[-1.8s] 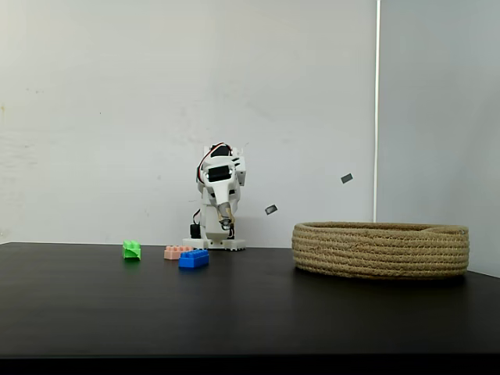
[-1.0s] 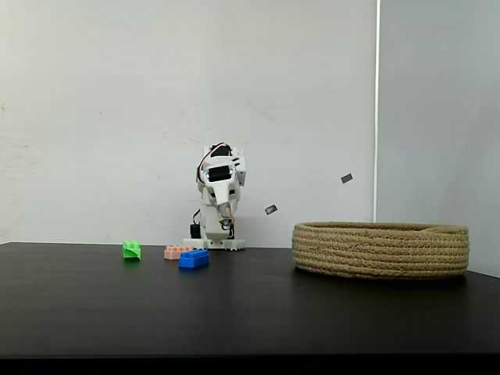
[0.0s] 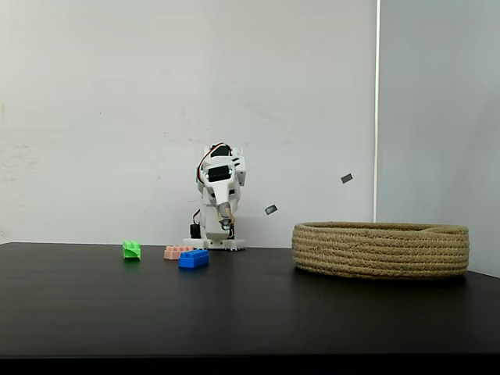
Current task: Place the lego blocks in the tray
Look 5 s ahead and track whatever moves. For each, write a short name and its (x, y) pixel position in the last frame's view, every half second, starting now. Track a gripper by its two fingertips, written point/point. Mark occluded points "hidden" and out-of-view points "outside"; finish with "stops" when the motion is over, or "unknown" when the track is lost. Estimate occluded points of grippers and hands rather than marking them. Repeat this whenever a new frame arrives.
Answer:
gripper: (226, 228)/(226, 228) (226, 228)/(226, 228) (224, 228)/(224, 228) (223, 228)/(223, 228) (223, 228)/(223, 228) (220, 221)/(215, 209) (208, 224)/(202, 208) (195, 235)/(195, 221) (189, 252)/(191, 243) (182, 258)/(186, 251) (176, 261)/(180, 253)

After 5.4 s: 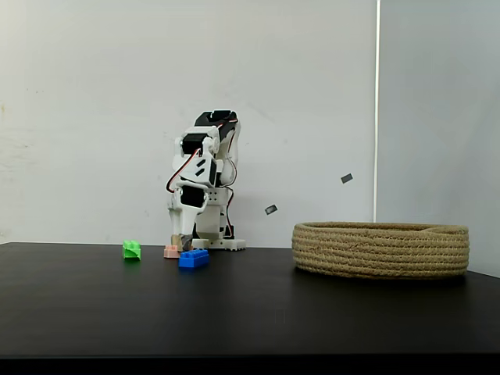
pink lego block: (179, 252) (233, 204) (277, 166) hidden hidden hidden hidden hidden hidden hidden hidden
blue lego block: (194, 259) (194, 259) (194, 259) (194, 259) (194, 259) (194, 259) (194, 259) (194, 259) (194, 259) (194, 259) (240, 228)
gripper: (180, 261)/(182, 259) (215, 187)/(215, 182) (293, 176)/(293, 170) (343, 185)/(343, 174) (318, 197)/(316, 172) (249, 203)/(266, 189) (200, 227)/(225, 229) (184, 238)/(234, 244) (172, 255)/(230, 261) (170, 276)/(221, 284) (176, 277)/(183, 279)

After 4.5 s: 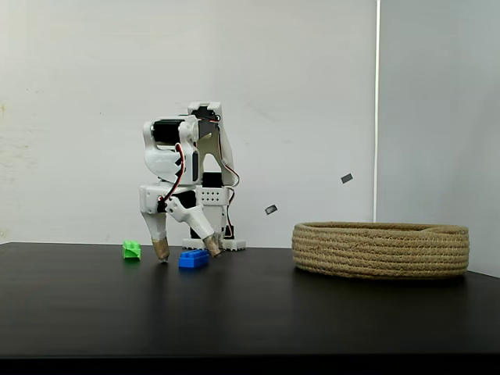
blue lego block: (194, 259) (240, 228) (287, 198) (324, 173) hidden hidden hidden hidden hidden hidden hidden
green lego block: (131, 250) (131, 250) (131, 250) (131, 250) (131, 250) (131, 250) (131, 250) (131, 250) (131, 250) (136, 250) (179, 208)
gripper: (170, 276)/(221, 284) (176, 277)/(183, 279) (229, 198)/(232, 195) (328, 187)/(331, 180) (303, 206)/(311, 186) (206, 220)/(228, 219) (165, 218)/(197, 212) (167, 233)/(103, 221) (154, 252)/(80, 246) (152, 271)/(113, 269) (186, 229)/(176, 228)

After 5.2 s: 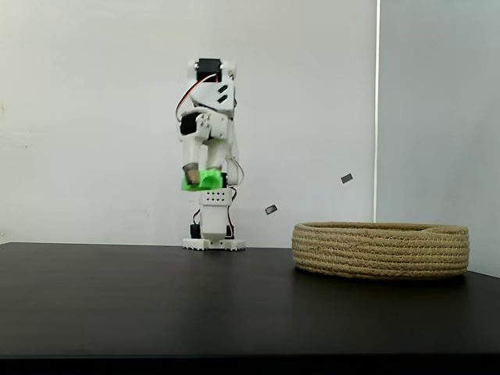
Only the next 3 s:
green lego block: (202, 180) (334, 156) (398, 237) hidden hidden hidden hidden
gripper: (221, 188)/(212, 184) (337, 163)/(334, 155) (329, 195)/(323, 175) (251, 215)/(251, 215) (219, 230)/(219, 230) (221, 235)/(221, 235) (221, 235)/(221, 235)

